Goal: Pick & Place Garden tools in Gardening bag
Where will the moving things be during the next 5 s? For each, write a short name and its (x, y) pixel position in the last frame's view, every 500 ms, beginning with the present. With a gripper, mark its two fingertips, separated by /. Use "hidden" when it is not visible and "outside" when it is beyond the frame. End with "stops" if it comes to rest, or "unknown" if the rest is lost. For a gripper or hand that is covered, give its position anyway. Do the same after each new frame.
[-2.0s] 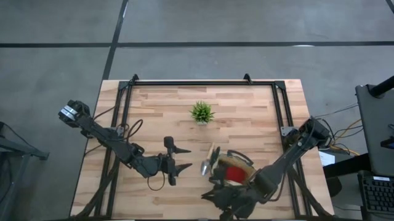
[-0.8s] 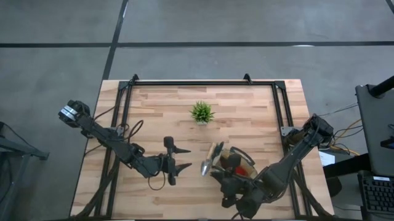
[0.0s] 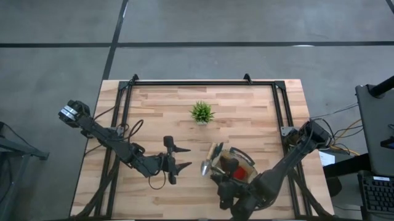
wooden-handled garden trowel: (208, 160) (208, 160) (208, 160) (208, 160) (208, 160) (208, 160) (203, 157) (197, 152) hidden hidden (186, 149)
green and tan gardening bag: (236, 166) (240, 163) (244, 161) stops
robot's left gripper: (191, 150)/(192, 162) (190, 150)/(191, 162) (190, 149)/(192, 161) (194, 146)/(196, 158) (200, 139)/(204, 148) (209, 145)/(213, 153) (207, 145)/(211, 153) (204, 147)/(205, 149) (201, 147)/(202, 149) (202, 146)/(202, 149) (191, 143)/(191, 146)
robot's right gripper: (211, 176)/(211, 176) (218, 172)/(218, 172) (220, 172)/(220, 169) (219, 171)/(221, 163) (219, 169)/(221, 162) (219, 169)/(221, 162) (219, 168)/(221, 162) (219, 168)/(220, 162) (219, 168)/(220, 163) (215, 173)/(216, 168) (205, 177)/(205, 173)

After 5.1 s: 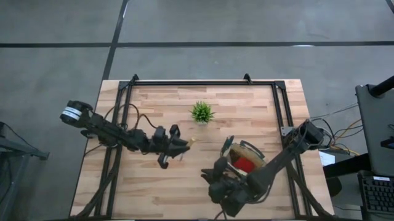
wooden-handled garden trowel: (186, 149) (180, 149) (177, 155) (174, 161) (172, 167) (171, 170) (171, 173) (172, 175) (175, 176) stops
robot's left gripper: (191, 144)/(190, 147) (183, 141)/(181, 144) (180, 142)/(177, 146) (176, 156)/(173, 159) (174, 170)/(171, 173) (172, 176)/(169, 179) (173, 175)/(170, 178) (175, 175)/(172, 178) (178, 175)/(174, 179) (181, 177)/(177, 181) (179, 178)/(176, 181)
robot's right gripper: (202, 174)/(202, 170) (189, 172)/(190, 167) (183, 160)/(185, 156) (184, 160)/(188, 153) (181, 180)/(181, 168) (177, 176)/(176, 164) (173, 175)/(172, 165) (172, 175)/(172, 173) (174, 175)/(174, 175) (181, 174)/(181, 174) (182, 175)/(182, 175)

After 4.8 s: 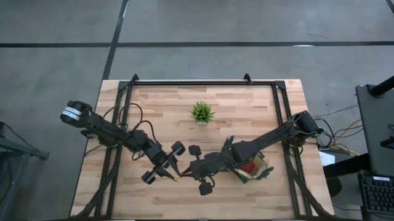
robot's right gripper: (181, 175)/(181, 174) (181, 175)/(181, 175) (179, 182)/(178, 176) (176, 186)/(173, 175) (175, 181)/(175, 181) (177, 181)/(177, 181) (179, 181)/(179, 181) (179, 184)/(177, 178) (177, 185)/(174, 173) (174, 181)/(173, 175) (174, 178)/(174, 178)

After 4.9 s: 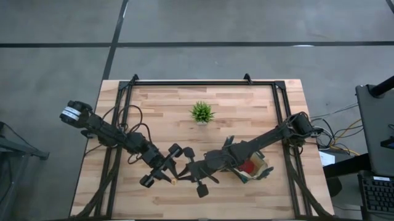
wooden-handled garden trowel: (175, 180) (174, 180) (191, 175) hidden hidden hidden hidden hidden hidden (194, 170) (195, 171)
robot's left gripper: (178, 180)/(175, 183) (180, 179)/(175, 185) (183, 176)/(178, 182) (190, 159)/(189, 165) (191, 159)/(190, 165) (189, 164)/(188, 172) (188, 168)/(187, 175) (189, 169)/(188, 174) (189, 170)/(188, 173) (188, 171)/(188, 174) (192, 170)/(191, 174)
robot's right gripper: (174, 178)/(174, 178) (175, 178)/(175, 178) (190, 175)/(190, 175) (212, 168)/(212, 168) (219, 168)/(219, 168) (212, 170)/(212, 170) (209, 167)/(209, 167) (209, 168)/(209, 168) (210, 172)/(210, 172) (209, 169)/(209, 165) (210, 173)/(210, 165)

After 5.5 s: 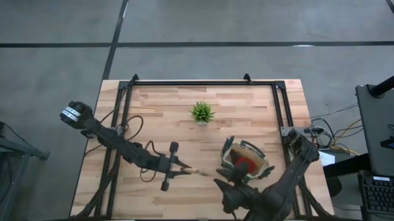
wooden-handled garden trowel: (196, 172) (194, 172) (193, 171) (193, 172) (193, 172) (193, 172) (193, 172) (193, 173) (193, 172) (193, 172) (211, 172)
robot's right gripper: (215, 177)/(217, 169) (220, 168)/(224, 160) (219, 170)/(221, 164) (210, 171)/(210, 166) (205, 177)/(205, 166) (195, 184)/(195, 172) (196, 181)/(196, 174) (196, 177)/(196, 177) (197, 176)/(197, 176) (197, 173)/(197, 173) (204, 169)/(204, 169)

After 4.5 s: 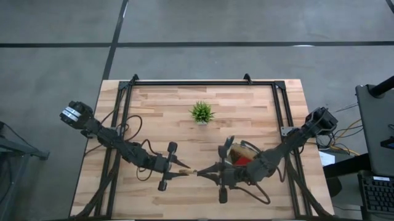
wooden-handled garden trowel: (193, 172) (211, 172) (228, 172) (235, 173) (240, 173) (244, 173) hidden hidden hidden hidden (248, 174)
robot's left gripper: (190, 168)/(189, 174) (191, 165)/(188, 178) (191, 166)/(188, 178) (191, 166)/(189, 178) (191, 166)/(189, 178) (191, 166)/(189, 178) (191, 166)/(189, 178) (192, 165)/(189, 177) (191, 167)/(189, 175) (183, 164)/(183, 164) (167, 149)/(167, 149)
robot's right gripper: (197, 173)/(197, 173) (204, 169)/(204, 169) (218, 181)/(218, 181) (236, 183)/(236, 183) (239, 171)/(239, 171) (238, 172)/(238, 172) (242, 173)/(242, 173) (241, 177)/(242, 171) (233, 170)/(233, 165) (230, 168)/(230, 168) (245, 150)/(245, 150)

